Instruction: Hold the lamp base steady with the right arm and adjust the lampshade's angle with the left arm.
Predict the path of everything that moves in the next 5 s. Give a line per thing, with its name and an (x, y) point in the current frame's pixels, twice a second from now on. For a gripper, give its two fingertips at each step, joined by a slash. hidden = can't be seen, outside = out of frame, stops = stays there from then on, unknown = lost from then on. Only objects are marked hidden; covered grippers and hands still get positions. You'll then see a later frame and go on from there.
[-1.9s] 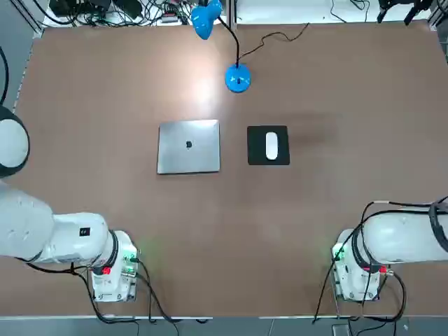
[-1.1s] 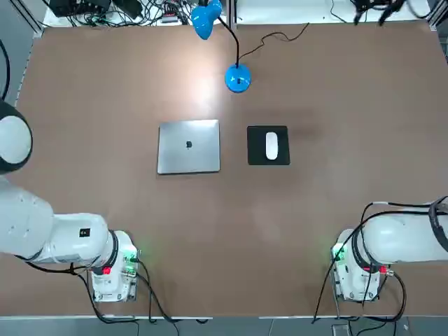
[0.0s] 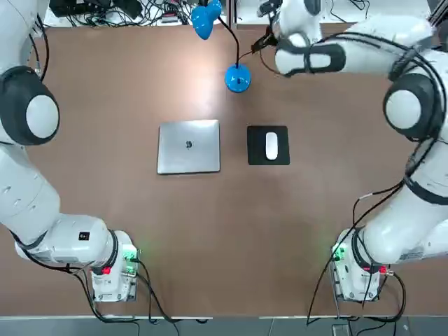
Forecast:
left gripper: outside outside outside outside (194, 15)/(206, 4) (197, 19)/(207, 6) (204, 24)/(209, 6) (205, 20)/(209, 4) (206, 15)/(208, 2) (208, 17)/(209, 3) (208, 20)/(210, 4)
right gripper: (252, 51)/(262, 48) (236, 64)/(244, 60) (232, 66)/(242, 62) stops

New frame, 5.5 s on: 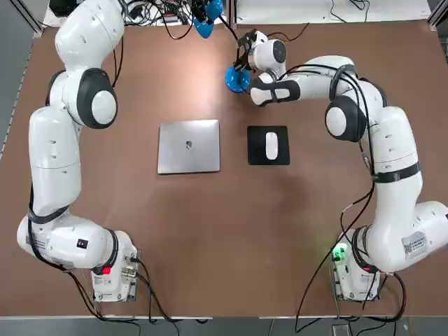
left gripper: (209, 23)/(210, 5) (211, 25)/(211, 6) (211, 29)/(211, 8) (212, 31)/(211, 10) (214, 33)/(212, 12) (216, 33)/(213, 14) (216, 32)/(212, 13) (216, 31)/(211, 13) stops

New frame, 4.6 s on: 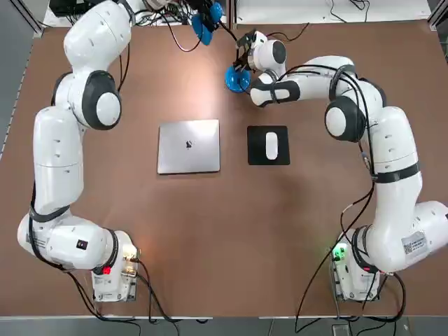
left gripper: (217, 29)/(209, 12) (216, 28)/(208, 11) (216, 27)/(207, 11) (217, 27)/(207, 12) (218, 26)/(206, 12) (219, 24)/(206, 11) (220, 22)/(207, 10) (222, 21)/(209, 10) (226, 21)/(211, 9) (221, 15)/(208, 7) outside

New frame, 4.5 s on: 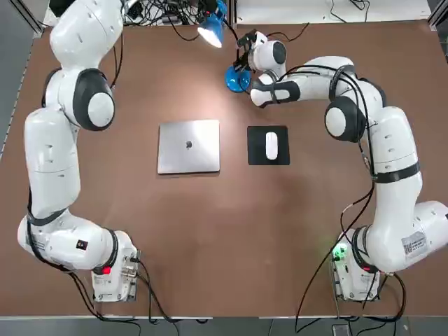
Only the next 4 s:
left gripper: (221, 15)/(208, 7) outside outside outside outside (74, 23)/(100, 19) (73, 21)/(99, 18) (71, 19)/(97, 16) (69, 18)/(95, 15)
right gripper: (234, 69)/(240, 65) (234, 68)/(240, 65) (234, 68)/(240, 65) (233, 68)/(240, 65) (230, 67)/(240, 65) (241, 72)/(254, 70) (277, 63)/(292, 58) (333, 40)/(354, 37) (367, 27)/(394, 29)

